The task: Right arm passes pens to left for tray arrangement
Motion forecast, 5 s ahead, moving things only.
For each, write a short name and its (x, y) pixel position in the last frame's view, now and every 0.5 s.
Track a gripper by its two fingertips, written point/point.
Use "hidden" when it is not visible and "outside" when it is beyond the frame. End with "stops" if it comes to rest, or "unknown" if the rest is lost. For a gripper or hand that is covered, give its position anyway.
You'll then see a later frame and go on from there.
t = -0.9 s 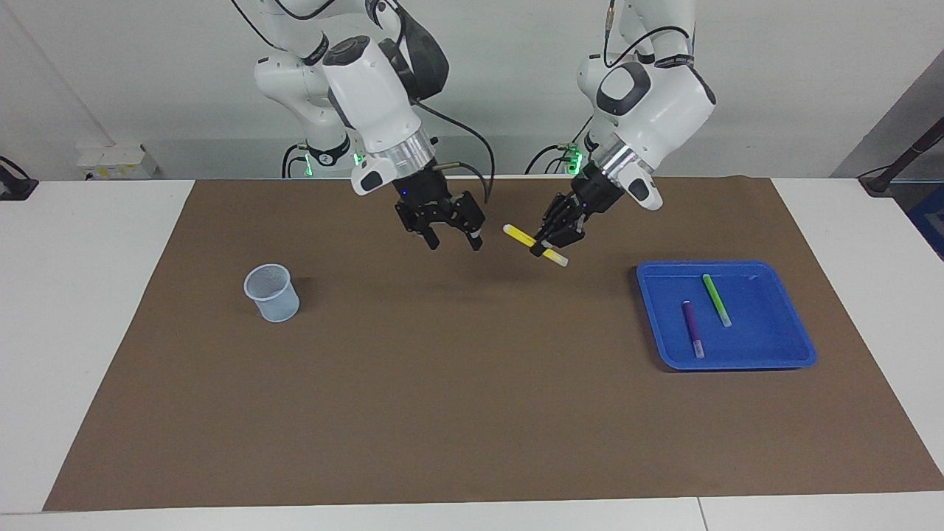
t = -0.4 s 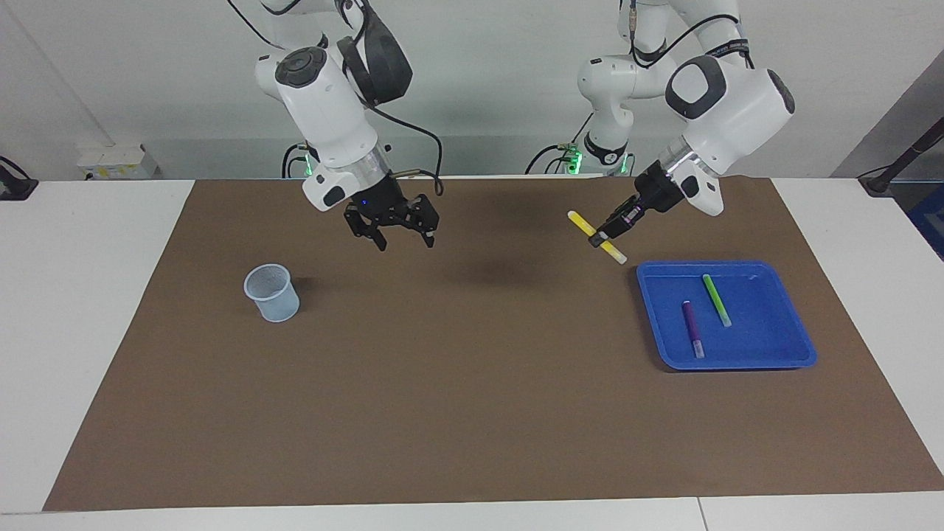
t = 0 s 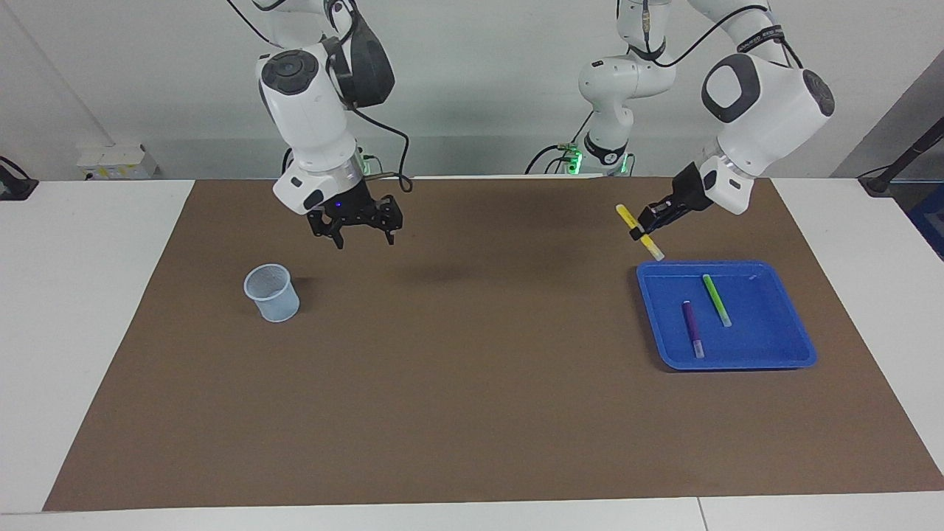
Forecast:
yellow pen: (640, 232) (692, 236) (717, 250) (735, 268) (747, 286) (755, 299) (758, 309) stops
robot's left gripper: (635, 237)/(640, 236) (686, 241)/(692, 240) (711, 255)/(718, 255) (729, 270)/(736, 270) (743, 291)/(749, 291) (751, 302)/(758, 302) (752, 314)/(759, 314) (751, 317)/(766, 316) (747, 315)/(783, 314) (760, 308)/(797, 307) (783, 291)/(822, 289)
robot's right gripper: (342, 246)/(389, 242) (287, 233)/(337, 230) (276, 213)/(327, 210) (278, 227)/(328, 224) (273, 228)/(324, 226) (267, 229)/(318, 227) (267, 229)/(318, 227) (258, 226)/(311, 225) stops

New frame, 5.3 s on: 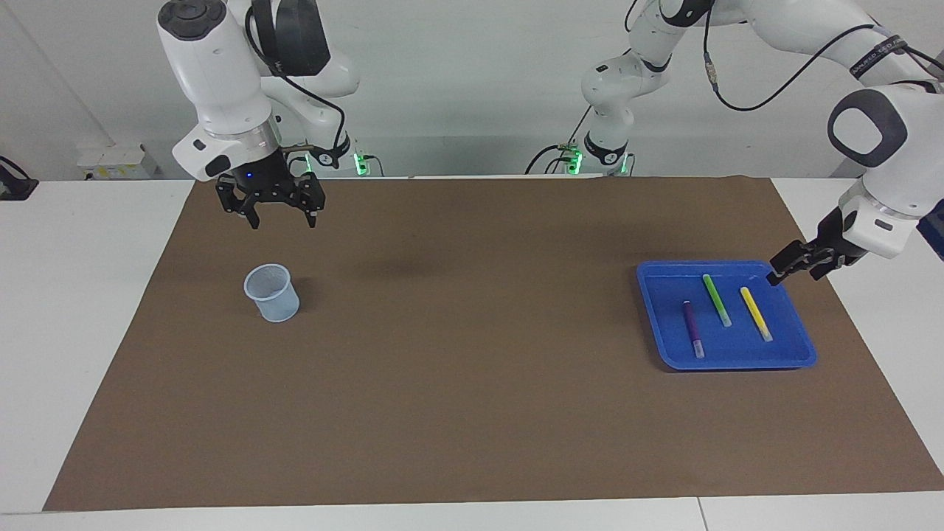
robot's left gripper: (774, 281)/(814, 275) (759, 259)/(801, 250) (731, 228)/(779, 220) (728, 196)/(777, 188) (714, 199)/(763, 192) stops
robot's right gripper: (258, 225)/(311, 224) (258, 225)/(311, 224) (259, 225)/(311, 224) (259, 225)/(311, 224) (260, 223)/(312, 222) (261, 218)/(313, 217) (258, 218)/(310, 217) (257, 214)/(310, 213) (240, 201)/(294, 202) (208, 203)/(261, 207) (200, 202)/(253, 207)

